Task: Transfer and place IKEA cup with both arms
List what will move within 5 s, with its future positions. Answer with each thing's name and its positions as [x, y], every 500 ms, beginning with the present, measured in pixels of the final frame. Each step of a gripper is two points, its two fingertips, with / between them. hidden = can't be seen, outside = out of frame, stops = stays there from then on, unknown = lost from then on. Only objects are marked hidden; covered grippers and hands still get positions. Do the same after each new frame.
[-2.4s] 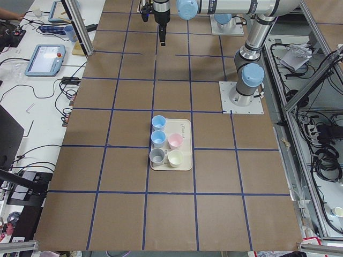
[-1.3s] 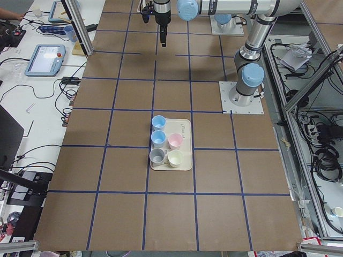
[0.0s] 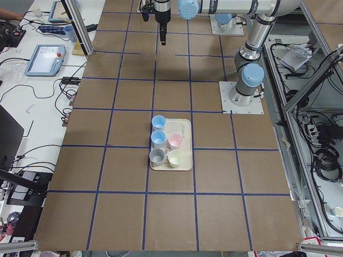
robot's left gripper: [163, 45]/[164, 34] [159, 34]/[159, 20] [158, 10]/outside outside outside outside outside outside outside outside outside

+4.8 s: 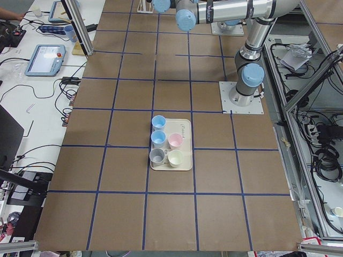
yellow cup: hidden hidden hidden hidden [157, 33] [166, 59] [176, 84] [179, 102] [177, 115] [176, 124] [176, 125]
robot's left gripper: outside outside outside outside [154, 27]/[154, 26] [166, 59]/[165, 58] [179, 83]/[179, 82] [181, 102]/[181, 102] [179, 114]/[179, 114] [178, 119]/[178, 119] [177, 122]/[177, 121]

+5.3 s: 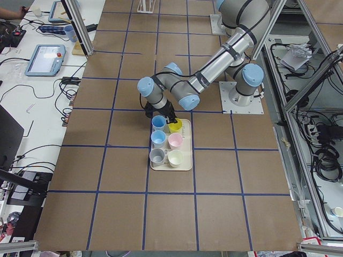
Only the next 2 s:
robot's left gripper: [177, 122]/[176, 120] [176, 123]/[176, 111] [169, 104]/[167, 91] [158, 68]/[157, 56] [162, 48]/[162, 37]

